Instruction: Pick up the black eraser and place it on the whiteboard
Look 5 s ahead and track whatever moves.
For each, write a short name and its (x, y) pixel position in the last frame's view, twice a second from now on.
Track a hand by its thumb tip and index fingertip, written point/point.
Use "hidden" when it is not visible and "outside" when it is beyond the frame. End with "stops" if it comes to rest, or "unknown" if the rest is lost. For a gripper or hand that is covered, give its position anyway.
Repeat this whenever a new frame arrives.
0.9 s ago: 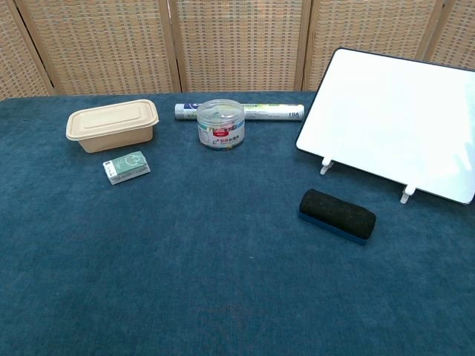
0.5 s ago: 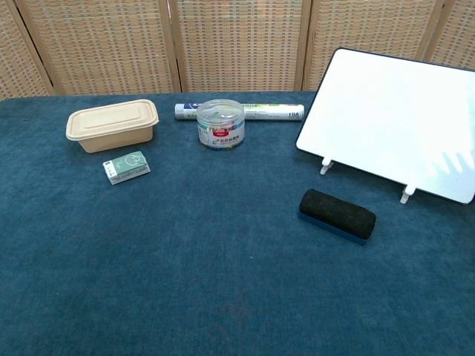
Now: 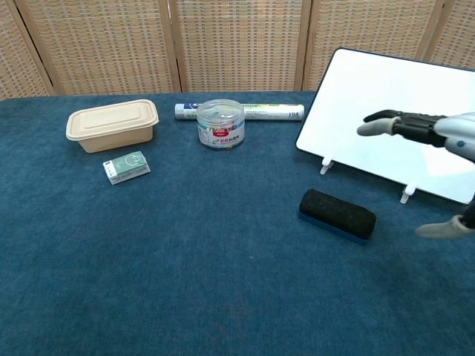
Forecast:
black eraser with blue base: (337, 217) (337, 216) (336, 215) (335, 214) (334, 206) (333, 153) (374, 96) (390, 95) (394, 100) stops
five-fingered robot hand: (416, 231)/(358, 131) (373, 237)/(336, 168) (354, 238)/(330, 186) (345, 235)/(330, 193) (338, 226)/(327, 189) (337, 174)/(327, 135) (377, 117)/(366, 79) (393, 116)/(385, 81) (399, 115)/(389, 54) (423, 110)/(411, 19) (456, 105)/(442, 1)

